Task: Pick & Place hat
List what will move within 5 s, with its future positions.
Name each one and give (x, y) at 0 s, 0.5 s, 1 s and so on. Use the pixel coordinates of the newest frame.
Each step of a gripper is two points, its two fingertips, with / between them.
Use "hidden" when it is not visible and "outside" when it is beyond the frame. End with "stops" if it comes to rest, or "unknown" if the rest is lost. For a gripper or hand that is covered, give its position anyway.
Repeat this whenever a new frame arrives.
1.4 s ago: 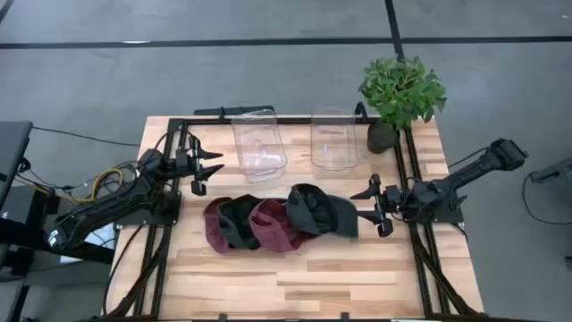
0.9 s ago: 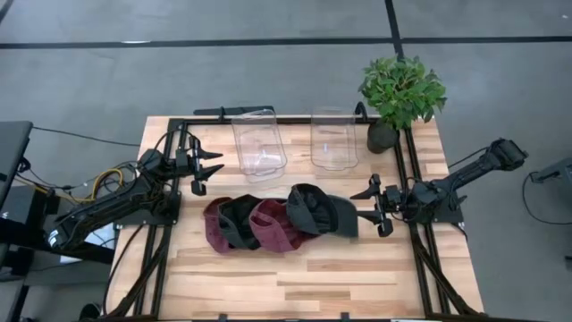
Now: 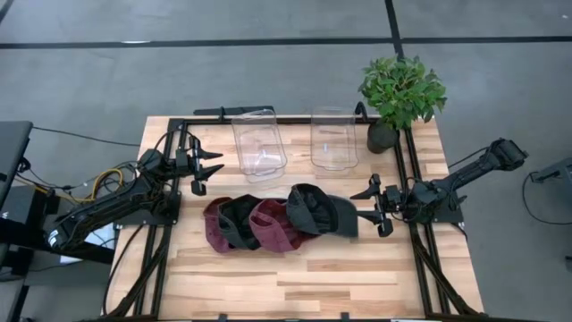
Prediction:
dark gray baseball cap: (321, 212) (321, 212) (321, 212) (321, 212) (321, 212) (321, 212) (321, 212) (321, 212) (320, 212) (317, 213) (308, 217)
maroon baseball cap: (283, 225) (283, 225) (283, 225) (283, 225) (283, 225) (283, 225) (283, 225) (283, 225) (283, 225) (281, 228) (273, 233)
black baseball cap: (251, 222) (251, 222) (251, 222) (251, 222) (251, 222) (251, 222) (251, 222) (251, 222) (251, 222) (248, 223) (240, 226)
robot's left gripper: (224, 156)/(225, 164) (224, 156)/(225, 164) (224, 156)/(225, 164) (224, 156)/(225, 164) (222, 162)/(220, 170) (237, 199)/(234, 206) (240, 215)/(235, 224) (253, 217)/(250, 226) stops
robot's right gripper: (352, 212)/(350, 199) (352, 212)/(350, 199) (352, 212)/(350, 199) (352, 212)/(350, 199) (356, 203)/(354, 190) (347, 210)/(346, 198) (340, 221)/(338, 208) (341, 240)/(338, 227) (339, 241)/(337, 229) (338, 236)/(338, 235) (331, 230)/(331, 230)

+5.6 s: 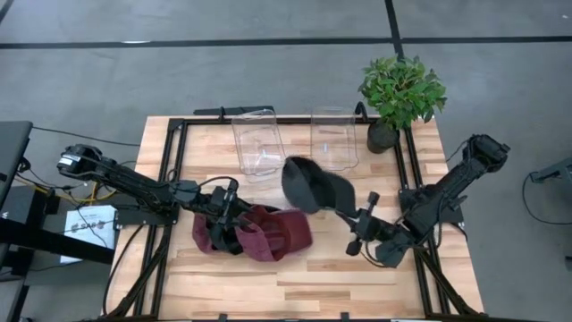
dark gray baseball cap: (317, 187) (334, 159) (295, 168) (286, 155) (294, 156) (287, 163) (277, 180) (276, 186) (278, 189) stops
robot's left gripper: (255, 213)/(253, 222) (255, 213)/(253, 222) (256, 211)/(253, 220) (256, 211)/(253, 220) (256, 210)/(253, 220) (252, 208)/(248, 218) (243, 170)/(247, 181) (247, 140)/(254, 151) (269, 130)/(277, 141) (298, 164)/(304, 175) (275, 156)/(282, 168)
robot's right gripper: (337, 210)/(337, 210) (346, 190)/(346, 190) (323, 189)/(323, 189) (316, 172)/(316, 172) (322, 184)/(322, 184) (315, 185)/(315, 185) (317, 208)/(317, 208) (315, 208)/(315, 208) (315, 209)/(315, 208) (314, 200)/(314, 200) (315, 197)/(315, 197)

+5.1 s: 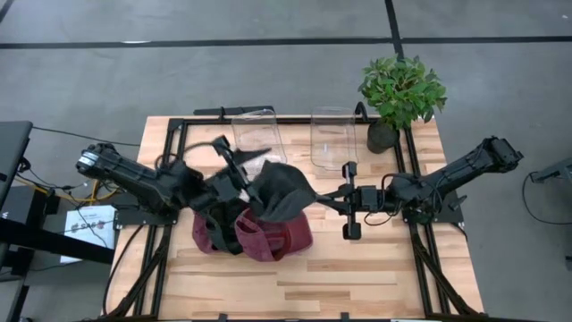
dark gray baseball cap: (282, 191) (278, 179) (291, 174) (297, 191) (297, 193) (297, 196) (297, 197) (297, 197) (297, 197) (294, 204) (281, 236)
robot's left gripper: (270, 148)/(277, 160) (259, 126)/(268, 137) (235, 132)/(242, 143) (252, 194)/(250, 207) (272, 197)/(270, 209) (264, 199)/(262, 212) (269, 204)/(267, 216) (276, 203)/(273, 215) (278, 209)/(278, 210) (276, 206)/(276, 207) (273, 221)/(272, 221)
robot's right gripper: (315, 197)/(315, 197) (315, 193)/(315, 193) (330, 189)/(330, 189) (335, 200)/(335, 200) (335, 204)/(335, 204) (334, 205)/(334, 204) (334, 205)/(334, 204) (334, 204)/(334, 204) (334, 205)/(333, 203) (329, 204)/(329, 197) (327, 206)/(324, 188)

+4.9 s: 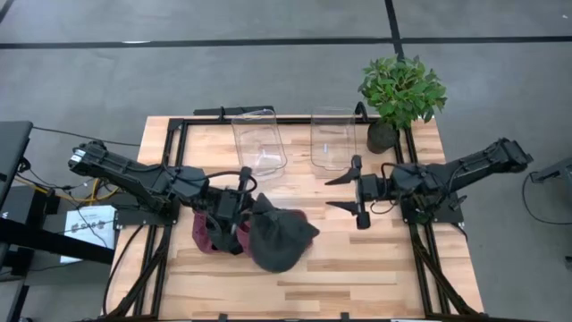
dark gray baseball cap: (281, 235) (284, 238) (286, 237) (285, 238) (285, 236) (285, 235) (285, 233) (285, 229) (289, 219) (307, 187) (324, 156)
robot's left gripper: (274, 216)/(274, 217) (272, 228)/(272, 229) (273, 228)/(273, 228) (273, 228)/(273, 228) (273, 228)/(273, 228) (274, 227)/(273, 227) (276, 220)/(276, 221) (276, 218)/(275, 222) (276, 209)/(272, 221) (265, 198)/(262, 211) (264, 197)/(261, 210)
robot's right gripper: (326, 203)/(324, 186) (327, 204)/(323, 185) (306, 217)/(301, 199) (288, 230)/(281, 212) (287, 236)/(278, 220) (287, 234)/(279, 218) (287, 236)/(281, 220) (282, 218)/(282, 218) (291, 208)/(291, 208) (309, 179)/(309, 179) (318, 142)/(318, 142)

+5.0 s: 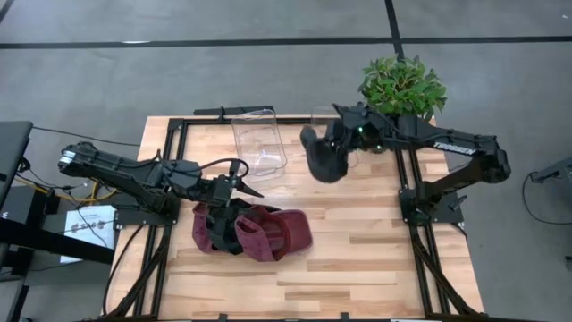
dark gray baseball cap: (324, 156) (330, 138) (332, 131) (327, 138) (328, 138) (325, 137) (316, 140) (310, 140) stops
robot's right gripper: (318, 142)/(318, 142) (326, 118)/(326, 118) (325, 118)/(325, 118) (314, 126)/(314, 126) (316, 123)/(316, 123) (315, 121)/(315, 121) (305, 142)/(305, 142) (297, 141)/(297, 141) (295, 146)/(297, 142) (293, 153)/(299, 142) (289, 164)/(294, 152)

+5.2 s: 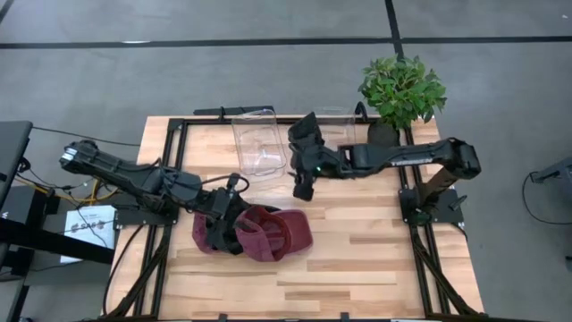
maroon baseball cap: (273, 233) (273, 233) (273, 233) (273, 233) (272, 232) (271, 229) (271, 224) (287, 210) (289, 216) stops
robot's left gripper: (258, 215)/(253, 227) (254, 231)/(250, 243) (256, 229)/(253, 241) (255, 227)/(252, 239) (255, 227)/(252, 239) (255, 227)/(252, 239) (255, 227)/(252, 239) (255, 227)/(252, 239) (255, 213)/(254, 226) (246, 175)/(251, 185) (253, 163)/(257, 171)
robot's right gripper: (288, 174)/(292, 162) (300, 222)/(299, 212) (312, 255)/(310, 246) (305, 256)/(303, 247) (300, 254)/(298, 245) (299, 249)/(298, 241) (297, 241)/(297, 240) (314, 232)/(314, 232) (318, 238)/(318, 238) stops

